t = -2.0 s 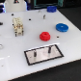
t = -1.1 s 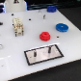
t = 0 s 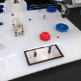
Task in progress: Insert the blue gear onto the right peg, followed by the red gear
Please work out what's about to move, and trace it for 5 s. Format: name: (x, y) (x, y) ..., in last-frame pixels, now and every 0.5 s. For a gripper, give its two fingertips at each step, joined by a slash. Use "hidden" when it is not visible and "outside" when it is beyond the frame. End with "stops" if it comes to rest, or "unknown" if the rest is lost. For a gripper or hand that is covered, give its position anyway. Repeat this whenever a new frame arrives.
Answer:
blue gear: (62, 27) (62, 27) (63, 28) (63, 28) (65, 26) (66, 22) (63, 23) (58, 26) (56, 34) (54, 41) (49, 45)
gripper: (64, 17)/outside (55, 27)/(72, 26) (52, 33)/(69, 31) (52, 33)/(69, 31) (57, 31)/(68, 29) (57, 25)/(70, 24) (52, 24)/(67, 23) (46, 27)/(63, 25) (42, 36)/(61, 34) (39, 46)/(58, 43) (34, 49)/(53, 47)

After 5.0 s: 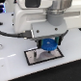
blue gear: (49, 45) (49, 45) (51, 44) (51, 45) (51, 45) (51, 47) (50, 51) (50, 52) stops
gripper: (34, 49)/(53, 47) (34, 49)/(53, 47) (36, 49)/(55, 47) (35, 50)/(54, 48) (36, 49)/(55, 47) (35, 53)/(54, 50) (35, 57)/(53, 55) (36, 58)/(54, 56) (33, 48)/(60, 44) (35, 38)/(59, 36) (32, 39)/(54, 36)

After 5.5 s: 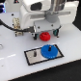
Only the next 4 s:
red gear: (45, 36) (45, 36) (47, 36) (48, 32) (49, 34) (50, 39) (51, 44) (51, 46) (51, 45)
gripper: (30, 41)/(51, 39) (30, 41)/(51, 39) (36, 40)/(46, 39) (37, 33)/(48, 32) (37, 35)/(50, 33) (38, 42)/(51, 41) (38, 49)/(51, 47) (38, 50)/(52, 48) (38, 48)/(52, 46)

